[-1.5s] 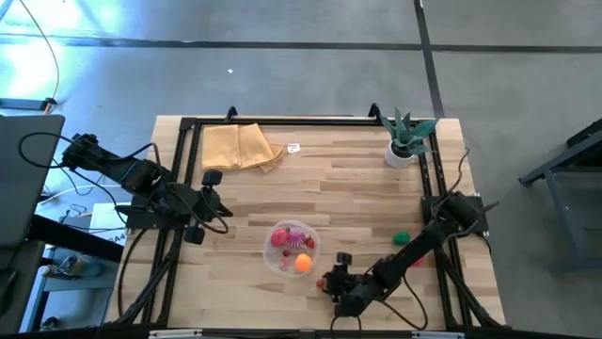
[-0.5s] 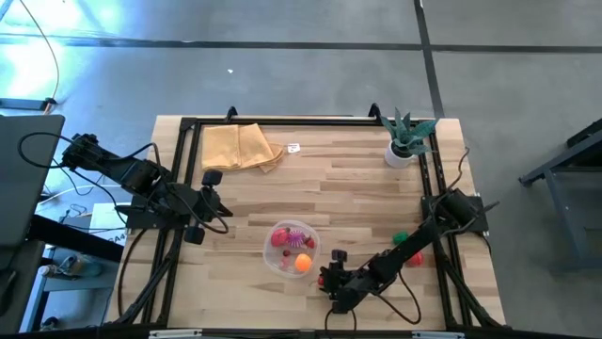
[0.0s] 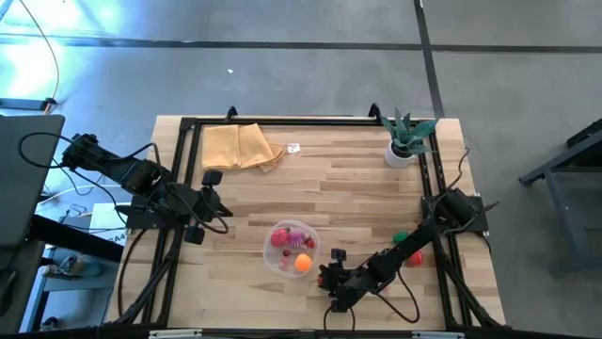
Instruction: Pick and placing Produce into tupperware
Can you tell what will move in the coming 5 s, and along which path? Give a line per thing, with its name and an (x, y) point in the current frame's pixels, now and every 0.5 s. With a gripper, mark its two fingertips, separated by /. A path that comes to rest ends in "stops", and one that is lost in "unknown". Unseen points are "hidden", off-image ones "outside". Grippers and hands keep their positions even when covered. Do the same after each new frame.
robot's right gripper: (318, 285)/(318, 277) (318, 286)/(318, 278) (319, 284)/(319, 276) (309, 259)/(309, 251) (298, 250)/(298, 242) (304, 250)/(304, 242) stops

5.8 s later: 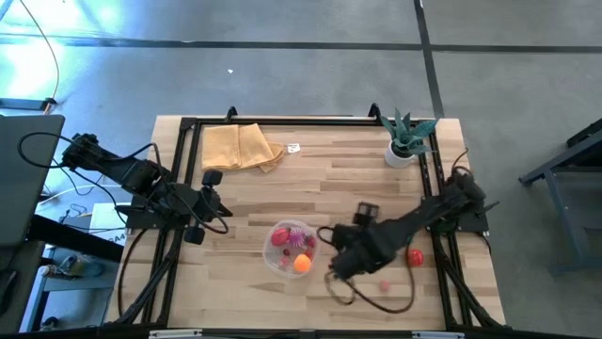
robot's right gripper: (350, 238)/(354, 223) (398, 237)/(408, 226) (413, 254)/(427, 250) (414, 256)/(428, 253) (412, 257)/(425, 253) (410, 261)/(424, 257) (409, 256)/(422, 253) (411, 260)/(428, 257) (406, 261)/(424, 259) stops

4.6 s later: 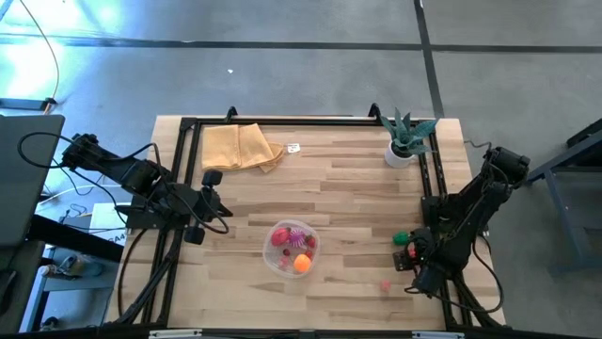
red toy pepper: (413, 252) (413, 251) (413, 249) (412, 248) (399, 250) (365, 245) (329, 229) hidden hidden hidden hidden
robot's right gripper: (404, 261)/(421, 259) (405, 261)/(419, 259) (404, 258)/(416, 257) (402, 256)/(414, 255) (392, 261)/(402, 258) (360, 254)/(368, 245) (318, 238)/(323, 226) (299, 249)/(302, 236) (304, 252)/(306, 239) stops

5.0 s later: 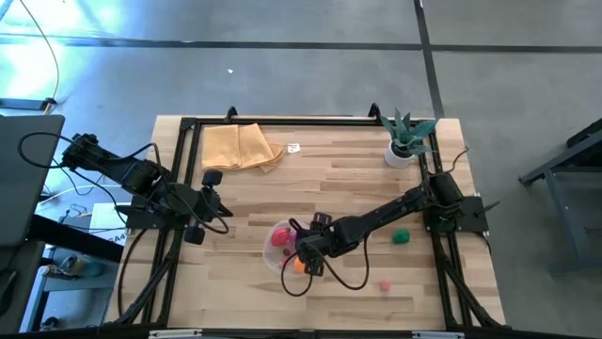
robot's right gripper: (305, 255)/(308, 238) (304, 249)/(308, 230) (326, 240)/(335, 222) (356, 249)/(371, 235) (377, 240)/(393, 229) (393, 237)/(408, 227) (395, 241)/(402, 223) (394, 244)/(394, 225) (405, 246)/(405, 228) stops

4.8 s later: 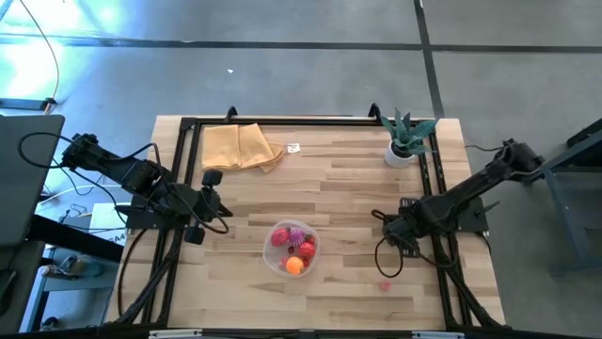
robot's right gripper: (402, 243)/(402, 225) (401, 247)/(400, 229) (400, 247)/(401, 230) (401, 248)/(402, 230) (401, 248)/(402, 232) (401, 248)/(402, 233) (396, 246)/(397, 232) (363, 232)/(363, 216) (322, 235)/(319, 219) (296, 250)/(289, 235) (288, 254)/(280, 240)

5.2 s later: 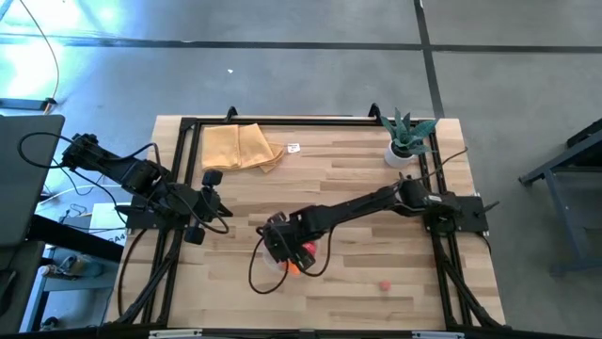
robot's right gripper: (287, 255)/(278, 241) (286, 257)/(277, 244) (289, 259)/(280, 246) (288, 260)/(278, 246) (292, 255)/(282, 239) (322, 261)/(319, 241) (356, 270)/(362, 250) (371, 279)/(385, 271) (382, 285)/(398, 280) (376, 288)/(392, 285) (377, 289)/(391, 286)

